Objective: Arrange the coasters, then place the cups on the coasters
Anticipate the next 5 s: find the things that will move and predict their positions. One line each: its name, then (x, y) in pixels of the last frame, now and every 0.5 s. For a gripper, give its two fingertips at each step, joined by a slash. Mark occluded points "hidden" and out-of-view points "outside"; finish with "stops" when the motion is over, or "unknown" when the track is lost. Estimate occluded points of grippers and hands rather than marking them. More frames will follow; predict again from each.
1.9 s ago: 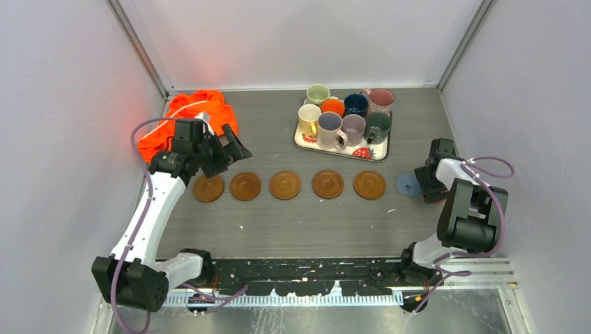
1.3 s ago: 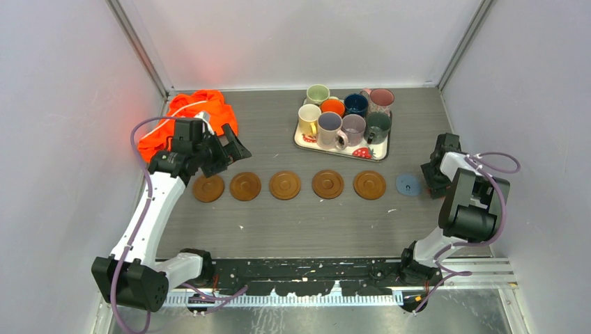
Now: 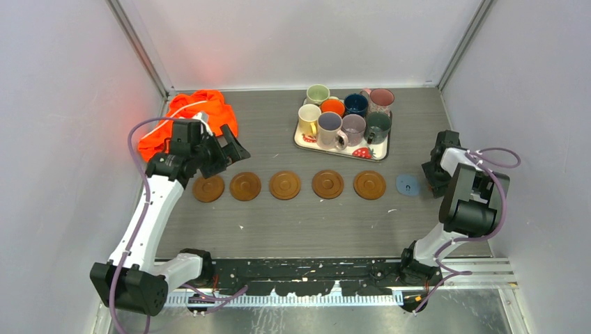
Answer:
robot's left gripper: (226, 167)/(249, 154) (224, 167)/(247, 154) (237, 169)/(262, 160) (256, 172)/(282, 169) (272, 149)/(298, 145) (288, 134)/(313, 132) (292, 132)/(317, 131) (292, 130)/(316, 130) (296, 129)/(310, 130) (303, 129)/(312, 131) (306, 133)/(310, 134)
robot's right gripper: (428, 178)/(436, 197) (410, 165)/(422, 183) (395, 157)/(413, 177) (377, 153)/(399, 170) (371, 149)/(395, 164) stops

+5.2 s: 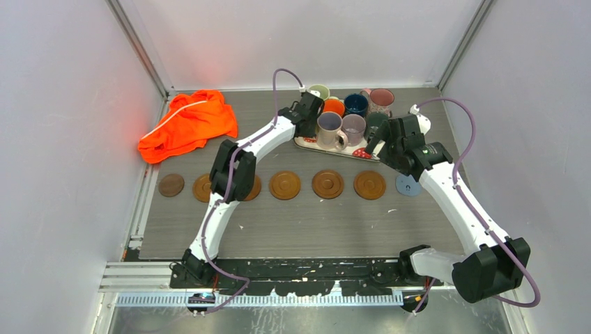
robot's left gripper: (306, 133)/(309, 134) (304, 132)/(307, 133) (299, 126)/(302, 127) (277, 130)/(281, 130) (233, 146)/(236, 146) (193, 167)/(196, 165) (171, 181)/(173, 179) (171, 187)/(174, 184) stops
robot's right gripper: (369, 150)/(394, 164) (369, 150)/(394, 164) (369, 150)/(394, 164) (366, 149)/(391, 163) (360, 153)/(385, 165) (350, 159)/(376, 169) (342, 160)/(369, 168) stops

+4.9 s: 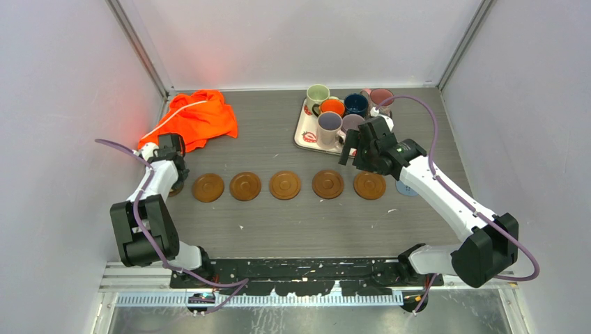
robot's left gripper: (174, 186)/(176, 183) (171, 189)/(178, 181) (164, 190)/(180, 172) (168, 173)/(191, 155) (222, 146)/(250, 137) (286, 141)/(314, 137) (319, 139)/(346, 136) (323, 142)/(349, 140) (320, 141)/(345, 139) (319, 140)/(344, 139) (319, 136)/(344, 134)
robot's right gripper: (341, 161)/(368, 167) (342, 160)/(368, 167) (342, 159)/(369, 166) (345, 158)/(372, 165) (350, 156)/(378, 164) (374, 156)/(403, 167) (385, 159)/(415, 171) stops

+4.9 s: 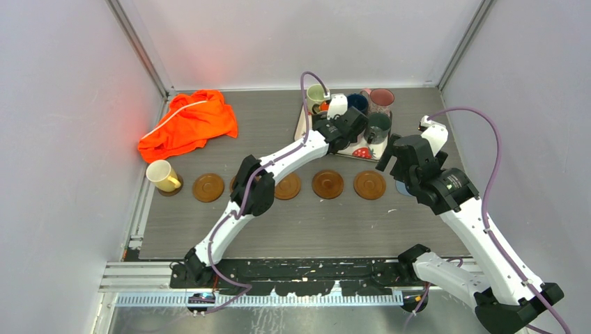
tall pale pink mug: (331, 130) (331, 130) hidden hidden hidden hidden hidden hidden (292, 132) (264, 144) (224, 163)
robot's left gripper: (319, 135)/(345, 133) (316, 139)/(341, 137) (309, 139)/(331, 137) (310, 140)/(325, 140) (313, 142)/(325, 143) (316, 147)/(322, 148) (316, 148)/(321, 148) (311, 146)/(316, 147) (296, 147)/(301, 148) (262, 159)/(267, 159) (225, 180)/(231, 179)
robot's right gripper: (385, 159)/(415, 171) (384, 159)/(414, 171) (383, 160)/(413, 171) (379, 160)/(409, 171) (378, 160)/(407, 170) (377, 160)/(407, 170) (377, 160)/(406, 170) (375, 159)/(405, 170) (373, 159)/(403, 169) (368, 159)/(397, 169) (362, 159)/(390, 168)

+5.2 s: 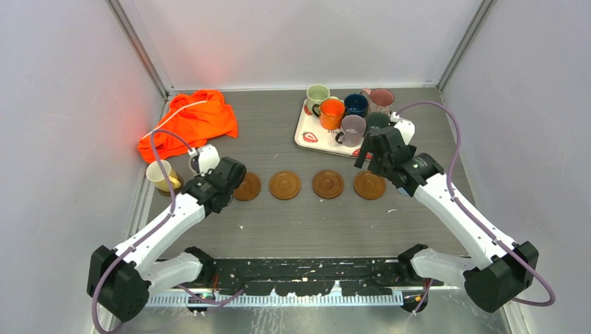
robot's left gripper: (212, 188)/(217, 186) (205, 194)/(210, 192) (207, 196)/(212, 193) (208, 193)/(213, 191) (207, 195)/(211, 192) (205, 196)/(214, 191) (198, 193)/(221, 179) (200, 177)/(227, 165) (235, 167)/(264, 164) (239, 171)/(268, 172) (236, 170)/(265, 174)
robot's right gripper: (361, 160)/(389, 169) (360, 160)/(388, 168) (360, 160)/(388, 168) (360, 160)/(388, 168) (359, 160)/(387, 168) (359, 161)/(387, 169) (359, 161)/(387, 169) (359, 161)/(387, 169) (352, 155)/(379, 163) (336, 138)/(360, 148) (334, 134)/(353, 145)

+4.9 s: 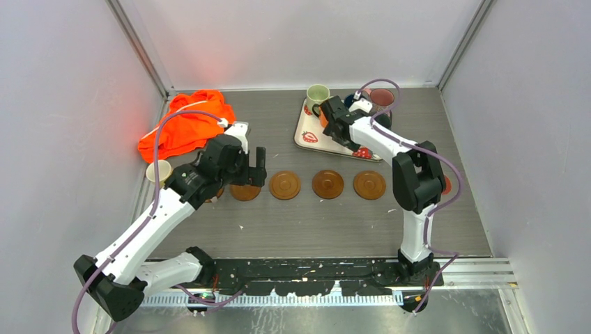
robot's left gripper: (236, 169)/(265, 173) (236, 172)/(264, 178) (236, 172)/(264, 178) (237, 173)/(265, 179) (237, 173)/(265, 179) (237, 174)/(265, 179) (236, 174)/(265, 179) (234, 173)/(263, 178) (225, 165)/(256, 167) (217, 153)/(249, 152) (198, 140)/(232, 134)
robot's right gripper: (334, 135)/(353, 146) (335, 134)/(351, 145) (338, 136)/(348, 143) (337, 137)/(347, 143) (337, 139)/(344, 144) (341, 142)/(344, 144) (343, 150)/(346, 152) (337, 150)/(341, 152) (319, 159)/(323, 160) (290, 165)/(295, 164) (264, 178)/(268, 177)

